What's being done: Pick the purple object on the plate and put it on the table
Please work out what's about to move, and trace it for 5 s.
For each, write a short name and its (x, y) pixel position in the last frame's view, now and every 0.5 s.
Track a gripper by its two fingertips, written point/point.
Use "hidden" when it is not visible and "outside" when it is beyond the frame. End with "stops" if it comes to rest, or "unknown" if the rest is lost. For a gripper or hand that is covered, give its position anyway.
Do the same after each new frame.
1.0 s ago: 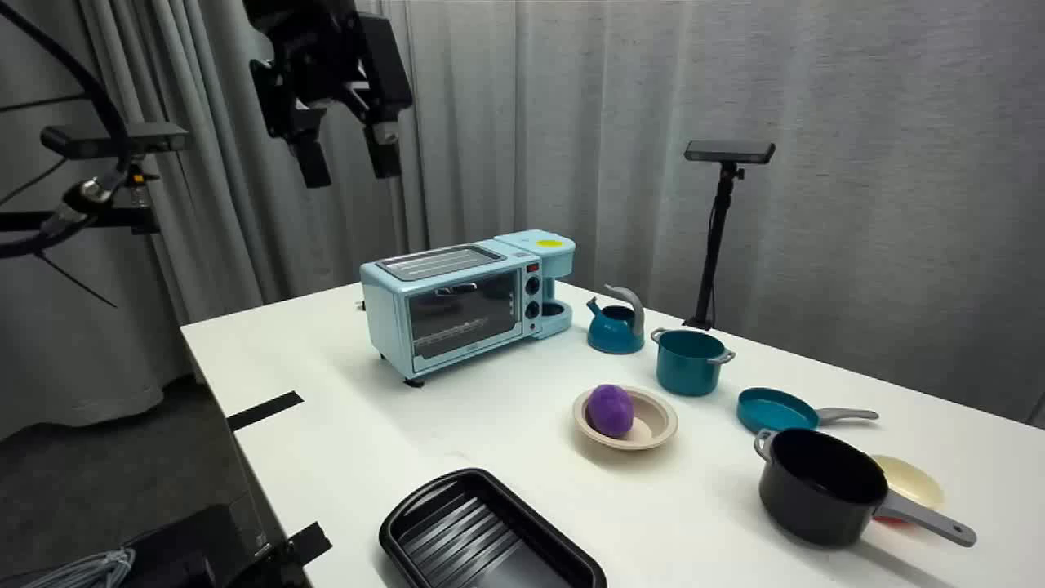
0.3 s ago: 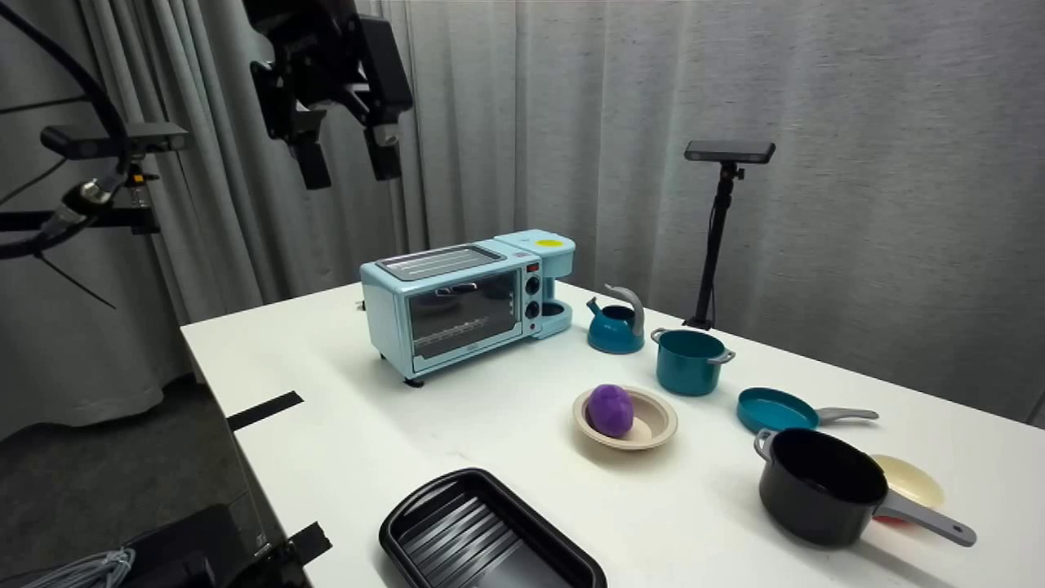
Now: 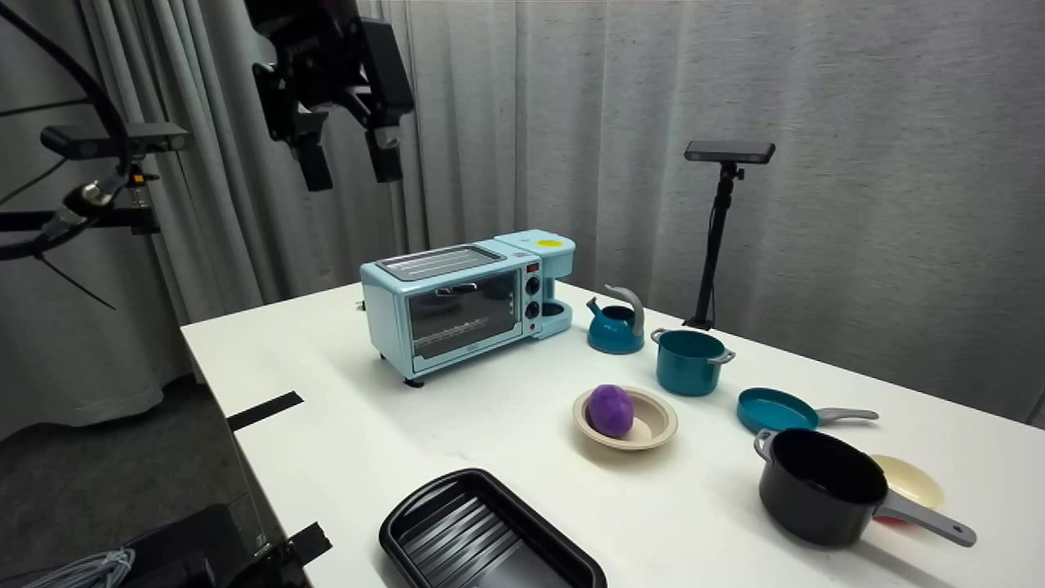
purple egg-shaped plush toy: (609, 410) (609, 410) (609, 410) (609, 410) (609, 410) (609, 410) (609, 410) (609, 410) (624, 403) (638, 382) (651, 358)
gripper: (391, 179)/(326, 188) (474, 224)/(407, 226) (562, 303)/(498, 291) (586, 318)/(525, 304) (603, 343)/(544, 328) (636, 381)/(581, 365) (631, 396)/(581, 379) (632, 412)/(589, 395) (633, 408)/(614, 400) (671, 367)/(659, 363) (672, 351)/(659, 346)

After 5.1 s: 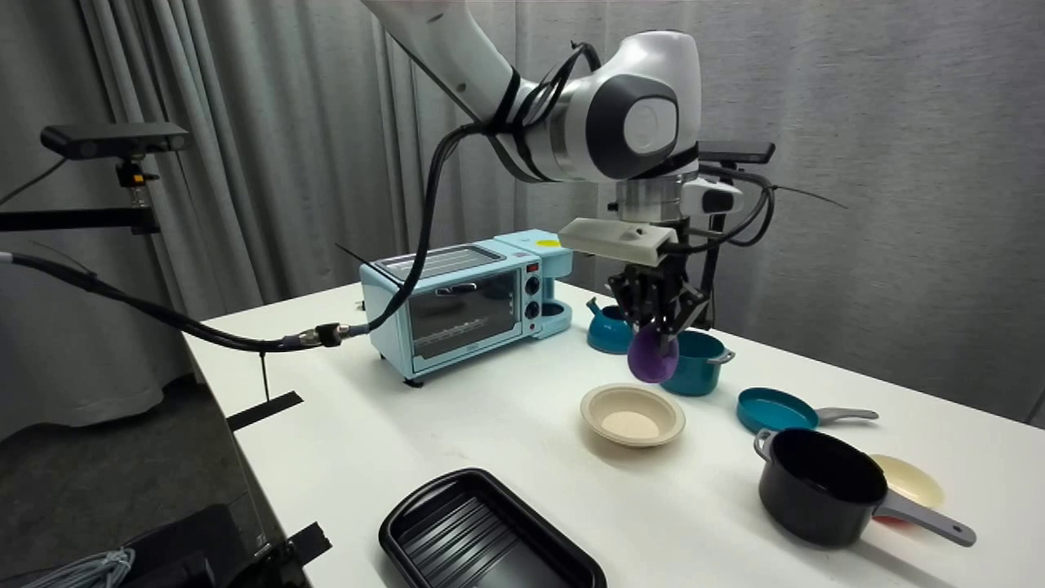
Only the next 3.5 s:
purple egg-shaped plush toy: (653, 354) (595, 424) (563, 483) (571, 485) (572, 480) (563, 479) stops
gripper: (663, 357)/(650, 352) (604, 426)/(592, 419) (572, 483)/(560, 475) (582, 495)/(561, 481) (627, 450)/(575, 422) (647, 414)/(590, 387) stops

